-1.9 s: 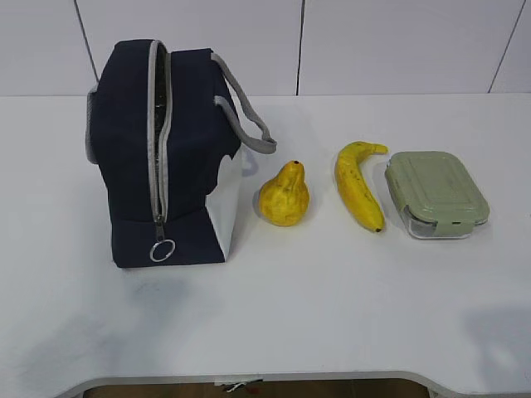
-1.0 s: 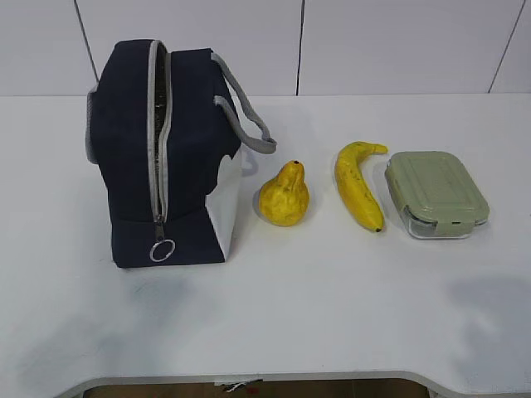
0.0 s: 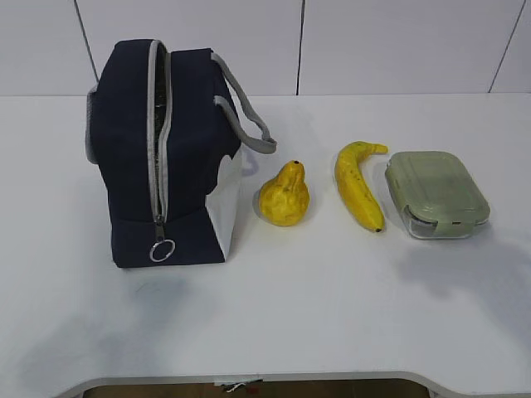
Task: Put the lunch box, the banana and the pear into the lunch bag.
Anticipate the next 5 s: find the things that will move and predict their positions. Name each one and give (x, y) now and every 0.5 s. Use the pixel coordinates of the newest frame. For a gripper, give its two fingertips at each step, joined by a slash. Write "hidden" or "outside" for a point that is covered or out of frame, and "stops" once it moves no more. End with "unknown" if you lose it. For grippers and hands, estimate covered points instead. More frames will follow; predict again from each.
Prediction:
robot's right gripper: outside outside outside outside (525, 178)/outside (522, 149)/outside (521, 150)/outside (517, 143)/outside (506, 139)/outside (494, 156)/(518, 179) (461, 180)/(483, 200)

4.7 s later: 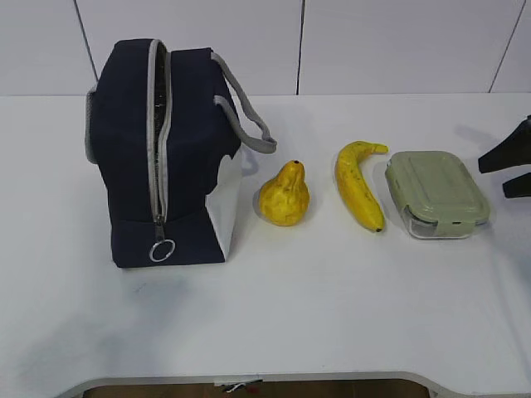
green-lidded lunch box: (436, 194) (436, 194) (437, 193) (434, 192) (429, 192) (422, 190) (420, 190) stops
robot's right gripper: (480, 167)/(503, 189) (457, 179)/(478, 199) (455, 170)/(476, 190) (441, 172)/(462, 192) (434, 175)/(453, 194) (434, 174)/(447, 188) stops

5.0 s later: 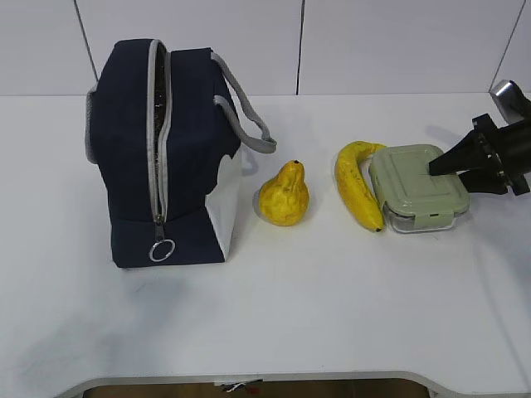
green-lidded lunch box: (419, 187) (425, 181) (423, 141) (389, 96) (369, 65) (341, 49) (307, 42) (273, 38) (215, 35) (221, 22) (210, 13)
robot's left gripper: outside outside outside outside outside outside outside outside outside (47, 81)/(78, 67) (95, 101)/(117, 90)
robot's right gripper: (434, 172)/(446, 187) (438, 163)/(452, 178) (439, 126)/(452, 142) (404, 80)/(417, 99) (387, 39)/(399, 60) (362, 24)/(374, 48) (332, 13)/(343, 40) (299, 8)/(311, 38) (243, 2)/(259, 33) outside/(266, 23) outside/(263, 12)

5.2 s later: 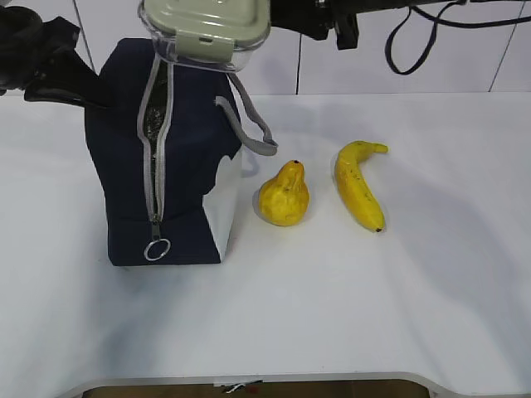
navy lunch bag: (166, 154) (170, 150) (169, 150) (168, 150) (167, 150) (171, 154) (169, 154) (162, 158) (155, 162) (151, 165) (150, 167)
green-lidded lunch box: (205, 8) (176, 66) (181, 92) (186, 119) (191, 143) hidden hidden hidden (158, 177) (156, 178) (152, 179)
yellow pear: (284, 196) (284, 196) (284, 196) (284, 197) (285, 198) (296, 202) stops
robot's left gripper: (108, 100)/(110, 98) (116, 83)/(117, 83) (123, 61)/(124, 61) (170, 32)/(170, 31) (181, 86)/(181, 86) (186, 107)/(186, 106) (181, 106)/(181, 106) (147, 102)/(147, 102) (124, 120)/(124, 119) (107, 144)/(108, 144) (107, 144)/(108, 144)
robot's right gripper: outside/(255, 10) (209, 48)/(227, 73) (234, 68)/(254, 87) (189, 66)/(209, 85) (198, 128)/(217, 143) (201, 152)/(219, 167) (197, 151)/(220, 171) (201, 110)/(221, 135) (228, 89)/(257, 105) (300, 94)/(335, 96) (326, 141)/(361, 140)

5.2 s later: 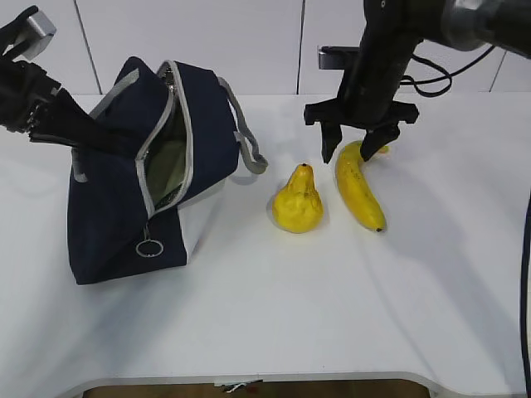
navy lunch bag: (149, 167) (149, 167) (149, 167) (156, 161) (165, 154) (167, 153) (167, 153) (167, 153) (164, 154) (156, 157) (155, 158)
green-lidded lunch box: (151, 180) (151, 180) (151, 180) (160, 180) (169, 179) (171, 179) (171, 179) (171, 179) (169, 179) (166, 178) (165, 178)
yellow banana: (357, 184) (356, 185) (358, 146) (325, 94) (270, 85) (230, 121) (210, 142) (191, 161) (179, 168) (167, 168) (166, 169)
robot's left gripper: (107, 144)/(108, 144) (107, 144)/(108, 144) (107, 144)/(108, 144) (118, 125)/(118, 125) (154, 89)/(154, 88) (169, 91)/(169, 91) (169, 90)/(169, 89) (169, 90)/(169, 89) (159, 93)/(160, 92) (136, 105)/(136, 104) (134, 111)/(134, 111)
robot's right gripper: (328, 155)/(362, 154) (330, 178)/(361, 177) (338, 167)/(355, 166) (333, 31)/(353, 33) (253, 66)/(270, 74) (210, 101)/(225, 111) (200, 95)/(216, 105) (186, 89)/(218, 110) (268, 74)/(306, 77) (290, 137)/(329, 137) (283, 174)/(320, 174)

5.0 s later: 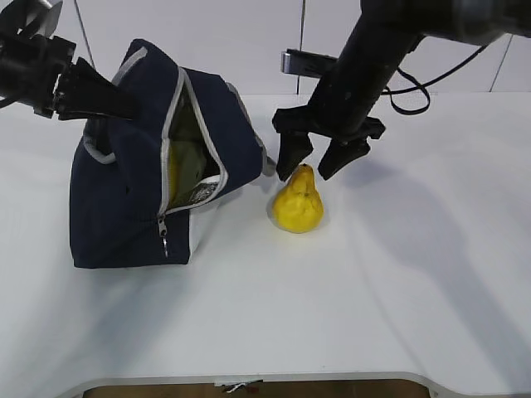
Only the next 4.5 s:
navy lunch bag: (155, 158) (155, 158) (155, 158) (155, 158) (155, 158) (155, 158) (155, 158) (159, 155) (161, 153) (164, 152)
yellow pear: (298, 201) (298, 201) (298, 201) (299, 200) (301, 198) (291, 149) (242, 66) (211, 90) (198, 121) (207, 148)
robot's left gripper: (134, 111)/(134, 111) (133, 112)/(134, 111) (133, 112)/(134, 111) (133, 112)/(134, 111) (133, 112)/(134, 112) (133, 112)/(134, 112) (132, 114)/(133, 113) (137, 102)/(137, 101) (139, 92)/(140, 91) (140, 91)/(140, 90)
robot's right gripper: (284, 172)/(321, 172) (280, 169)/(316, 170) (280, 181)/(315, 181) (284, 187)/(318, 186) (292, 180)/(313, 179) (286, 128)/(307, 128) (250, 19)/(273, 30) (205, 58)/(224, 71) (188, 104)/(209, 114) (184, 72)/(218, 89)

